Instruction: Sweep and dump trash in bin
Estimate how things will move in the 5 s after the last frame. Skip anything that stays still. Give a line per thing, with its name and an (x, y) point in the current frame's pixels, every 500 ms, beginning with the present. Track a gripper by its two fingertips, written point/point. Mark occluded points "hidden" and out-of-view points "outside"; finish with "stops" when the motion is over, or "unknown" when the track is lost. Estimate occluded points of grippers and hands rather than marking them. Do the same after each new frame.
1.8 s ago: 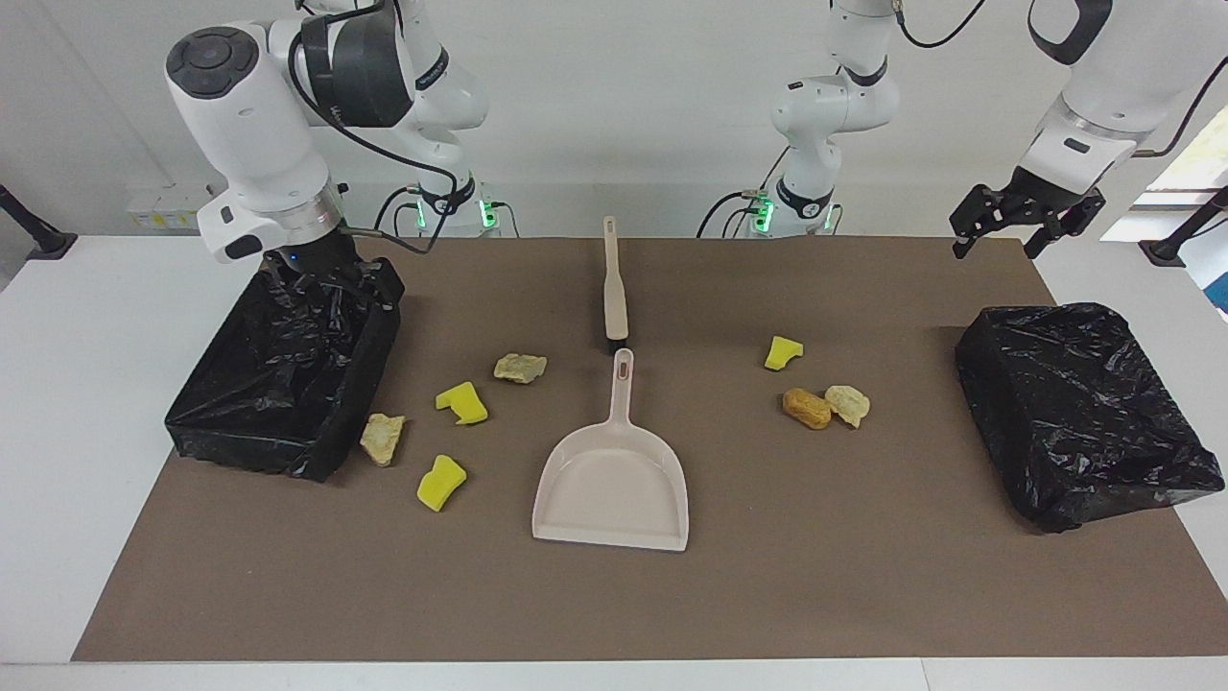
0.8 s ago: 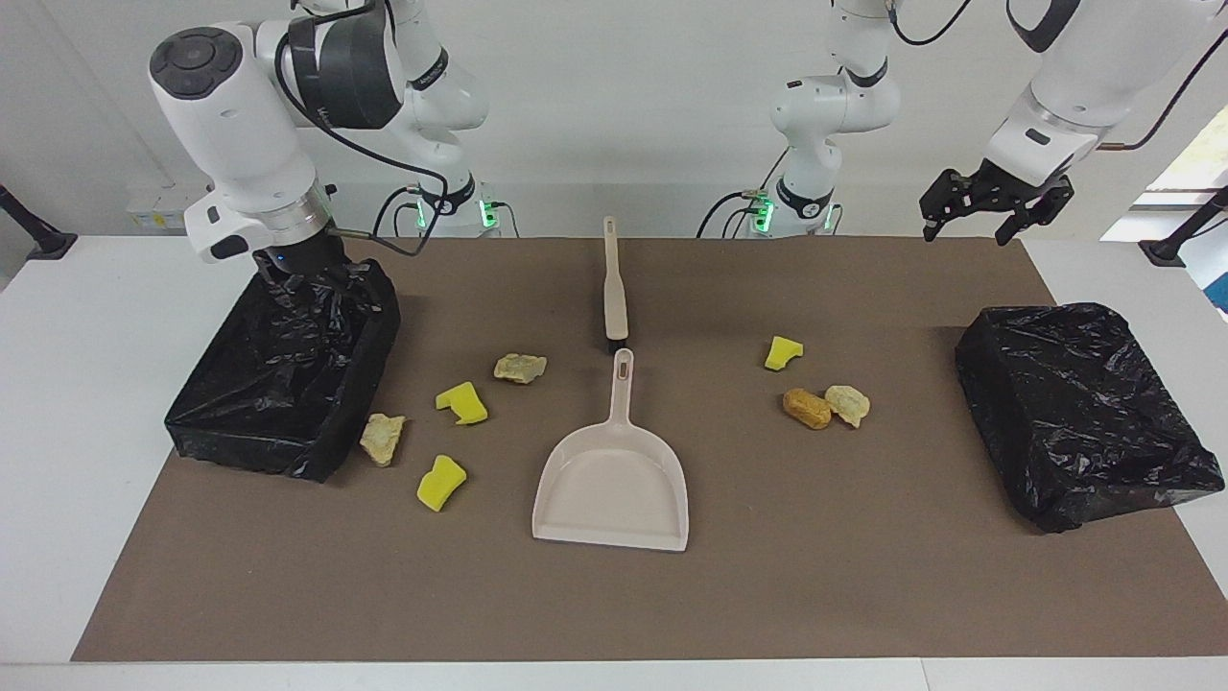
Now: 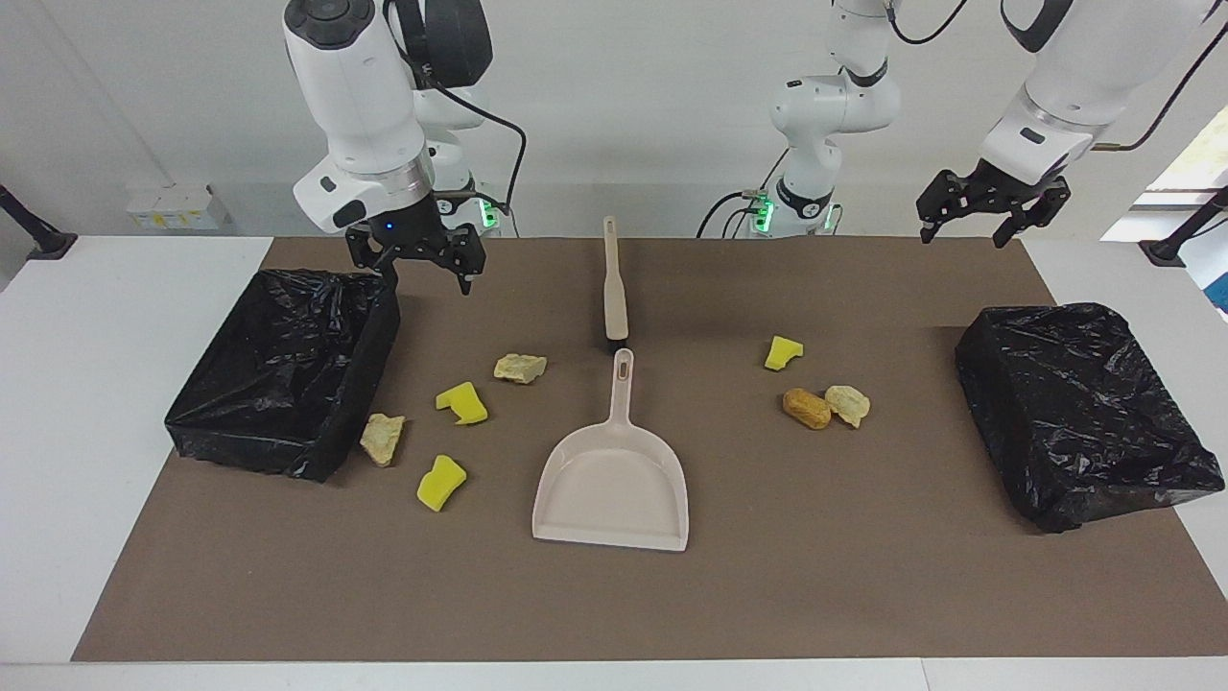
beige dustpan: (612, 478) (612, 478) (612, 478) (612, 478) (612, 478) (612, 478) (612, 478) (612, 478) (609, 477) (582, 470) (585, 447)
beige hand brush: (614, 292) (614, 292) (614, 292) (614, 292) (614, 292) hidden hidden hidden hidden (705, 304) (786, 333)
robot's left gripper: (928, 237)/(996, 240) (910, 248)/(976, 253) (814, 269)/(876, 278) (719, 257)/(775, 267) (625, 249)/(672, 257) (593, 244)/(636, 254) (592, 256)/(631, 264) (604, 263)/(616, 266) (630, 257)/(642, 259) (694, 267)/(707, 266) (788, 301)/(803, 299)
robot's right gripper: (396, 286)/(463, 290) (403, 284)/(469, 288) (405, 283)/(472, 288) (419, 285)/(485, 288) (506, 340)/(568, 345) (545, 397)/(603, 400) (596, 412)/(651, 414) (592, 411)/(643, 414) (608, 412)/(626, 413) (568, 396)/(588, 396) (536, 385)/(553, 377)

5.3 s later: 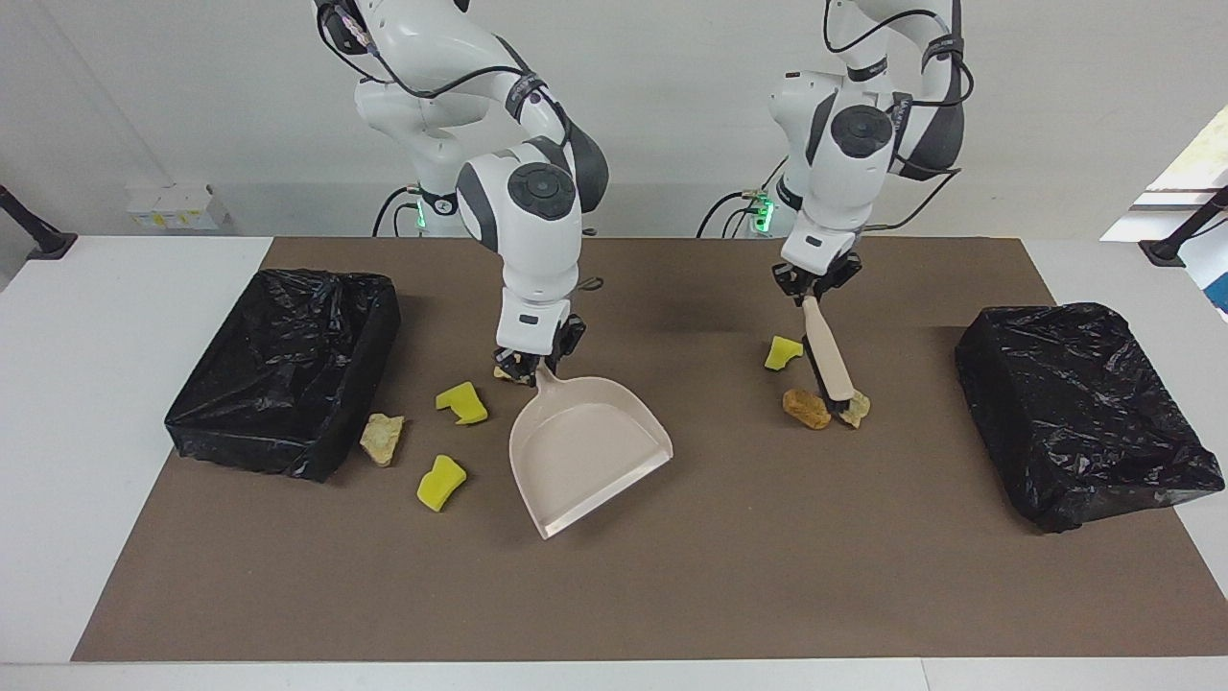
beige dustpan: (581, 440) (580, 421) (592, 419) (602, 422) (604, 421) stops
beige hand brush: (823, 345) (911, 364) (828, 379) (789, 374) (807, 368) (834, 330) (787, 323) (769, 339) (730, 380) (663, 381) (661, 369)
small yellow sponge piece: (783, 351) (783, 351) (783, 351) (778, 351) (777, 351) (779, 351) (771, 353) (754, 363) (702, 397) (587, 392) (585, 393)
brown nugget: (806, 407) (806, 407) (769, 405) (733, 403) (725, 403) (725, 403) (725, 403) (721, 406) (682, 431) (634, 456) (622, 450)
pale food scrap: (846, 403) (846, 403) (797, 394) (762, 383) (760, 380) (762, 380) (760, 382) (748, 390) (708, 420) (616, 420) (604, 413)
robot's left gripper: (844, 315)/(858, 311) (866, 337)/(879, 334) (821, 338)/(836, 340) (785, 329)/(799, 332) (791, 318)/(804, 312) (789, 294)/(798, 285) (743, 300)/(754, 294) (739, 325)/(752, 322) (708, 344)/(721, 342) (647, 340)/(660, 340) (642, 325)/(656, 325)
robot's right gripper: (527, 377)/(542, 366) (510, 385)/(520, 371) (520, 399)/(527, 383) (536, 405)/(542, 390) stops

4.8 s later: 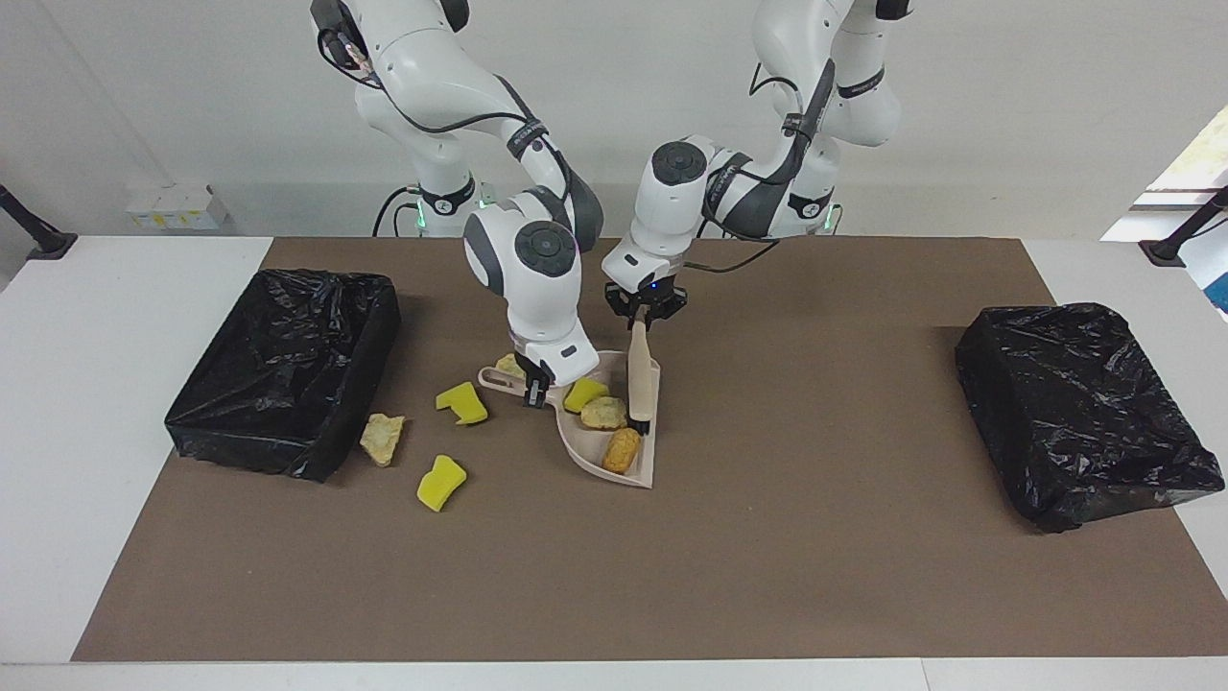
beige dustpan: (604, 413) (604, 409) (604, 409) (604, 409) (590, 417) (578, 416) (503, 403) (387, 381) (273, 354) (216, 332) (218, 330)
beige hand brush: (639, 370) (705, 367) (746, 350) (773, 357) (773, 342) (770, 339) (704, 307) (697, 303) stops
small yellow sponge piece: (585, 393) (583, 393) (583, 393) (583, 393) (571, 395) (558, 395) (485, 382) (372, 359) (260, 331) (215, 315) (255, 332)
brown nugget: (622, 451) (624, 447) (624, 447) (622, 447) (604, 457) (587, 458) (514, 445) (391, 422) (272, 395) (226, 380) (270, 389)
pale food scrap: (604, 413) (603, 413) (602, 413) (601, 413) (588, 418) (574, 418) (499, 403) (381, 381) (267, 354) (226, 341) (274, 358)
robot's left gripper: (630, 328)/(644, 329) (686, 322)/(700, 321) (723, 304)/(738, 302) (753, 314)/(768, 312) (752, 302)/(766, 300) (711, 283)/(725, 282) (681, 266)/(693, 265) (674, 267)/(687, 266) (668, 271)/(695, 269) (682, 286)/(728, 280) (737, 310)/(787, 306)
robot's right gripper: (537, 405)/(540, 390) (536, 403)/(539, 387) (535, 402)/(539, 386) (535, 401)/(539, 385) (520, 401)/(526, 385) (474, 392)/(482, 376) (368, 381)/(378, 364) (242, 358)/(253, 342) (155, 319)/(168, 303) (115, 303)/(126, 286) (146, 290)/(157, 273)

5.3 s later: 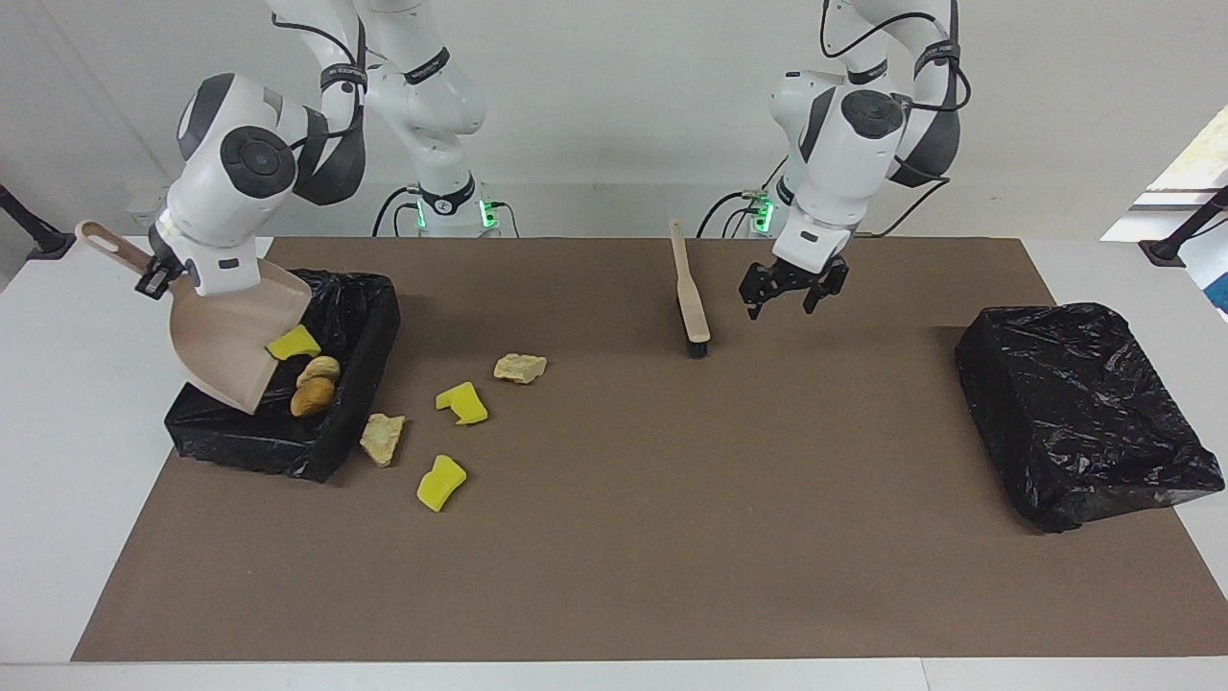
beige dustpan: (226, 328) (191, 327) (233, 347) (337, 392) (499, 459) (624, 483) (676, 480) (697, 472) stops
small yellow sponge piece: (292, 344) (278, 369) (278, 369) hidden (278, 369) stops
robot's left gripper: (788, 324)/(840, 318) (881, 302)/(941, 303) (928, 249)/(995, 252) (929, 251)/(995, 254) (929, 249)/(994, 253) (929, 249)/(994, 253) (928, 250)/(994, 253) (925, 252)/(990, 256) (925, 253)/(990, 257) (927, 259)/(992, 262) (891, 310)/(955, 318)
robot's right gripper: (132, 278)/(143, 261) (88, 265)/(100, 248) (189, 320)/(202, 304) (339, 361)/(356, 350) (490, 401)/(510, 396) (623, 420)/(642, 421) (682, 397)/(701, 398) (692, 406)/(710, 406) (686, 403)/(715, 402) (661, 369)/(718, 367) (631, 308)/(689, 307)

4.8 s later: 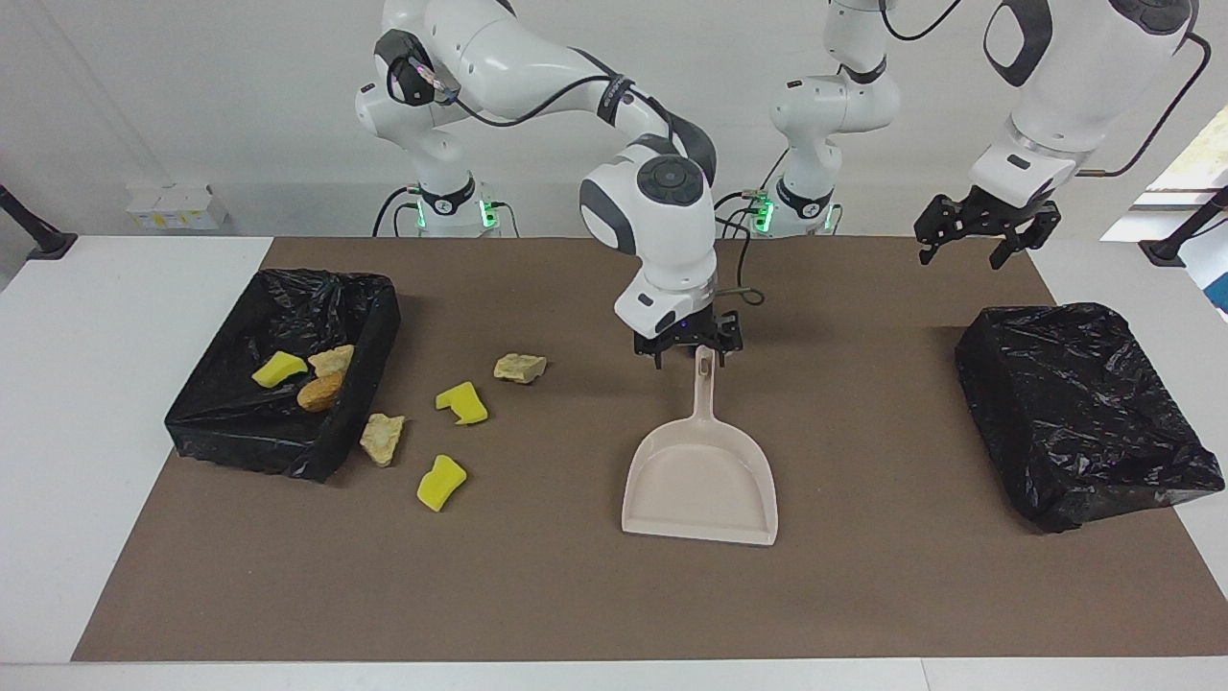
beige dustpan: (700, 474) (700, 474) (700, 474) (700, 474) (700, 474) (700, 474) (700, 474) (700, 474) (708, 471) (802, 475) (870, 472)
beige hand brush: (691, 299) (691, 299) (691, 299) (691, 299) (686, 299) (680, 299) (655, 308) (502, 373) (388, 414) (393, 433) (457, 418)
striped bread piece: (382, 438) (382, 438) (382, 438) (382, 438) (382, 438) (382, 438) (382, 438) (382, 438) (382, 438) (385, 435) (409, 434)
notched yellow sponge piece: (462, 401) (462, 401) (462, 401) (462, 401) (462, 401) (462, 401) (462, 401) (462, 401) (462, 401) (468, 400) (491, 393)
yellow sponge piece: (441, 482) (441, 482) (441, 482) (441, 482) (441, 482) (441, 482) (441, 482) (441, 482) (441, 482) (451, 478) (492, 464)
robot's left gripper: (914, 280)/(979, 285) (871, 329)/(934, 339) (862, 342)/(925, 344) (878, 353)/(939, 351) (835, 382)/(893, 382) (740, 394)/(794, 395) (682, 393)/(734, 396) (687, 395)/(721, 397) (702, 393)/(720, 394) (786, 385)/(806, 385) (899, 383)/(920, 391)
robot's right gripper: (644, 322)/(702, 322) (644, 298)/(698, 295) (659, 278)/(706, 273) (657, 269)/(701, 264) (668, 270)/(689, 268) (666, 270)/(679, 269) (613, 284)/(627, 284) (502, 327)/(517, 327) (362, 376)/(378, 377) (384, 386)/(399, 388) (478, 372)/(492, 372)

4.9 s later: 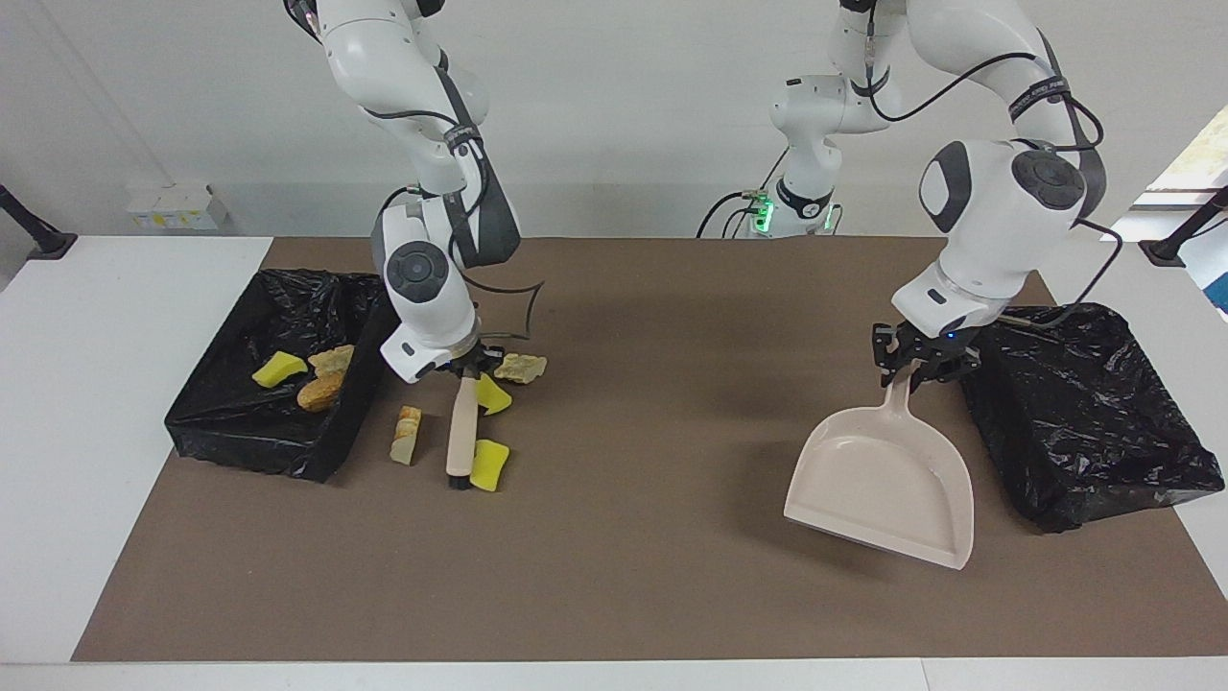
beige dustpan: (885, 478) (809, 450) (717, 411) (679, 393) (675, 387) (675, 386) (675, 390) (675, 393) (674, 390) (671, 387) (662, 378)
beige hand brush: (462, 422) (436, 403) (396, 405) (452, 405) (535, 394) (599, 383) (634, 383) (624, 380) (548, 375) (473, 375) (518, 374)
striped bread piece: (405, 434) (428, 435) (430, 436) (476, 430) (557, 423) (615, 420) (630, 425) (620, 423) (605, 415) (598, 412) (595, 409)
notched yellow sponge piece: (489, 393) (501, 390) (503, 390) (512, 385) (563, 369) (596, 359) stops
yellow sponge piece: (487, 464) (510, 460) (514, 459) (516, 459) (549, 466) (576, 472) stops
robot's left gripper: (887, 383)/(908, 388) (876, 390)/(891, 405) (778, 373)/(784, 389) (747, 359)/(753, 375) (745, 352)/(752, 367) (746, 351)/(752, 366) (746, 361)/(752, 375) (746, 364)/(751, 379) (746, 364)/(751, 379) (742, 360)/(747, 375) (733, 354)/(737, 369)
robot's right gripper: (461, 375)/(475, 376) (461, 350)/(476, 353) (391, 359)/(405, 361) (451, 358)/(465, 359) (539, 352)/(552, 353) (608, 344)/(621, 344) (648, 345)/(662, 344) (614, 328)/(629, 329) (515, 324)/(529, 324) (477, 331)/(491, 332) (516, 336)/(529, 337)

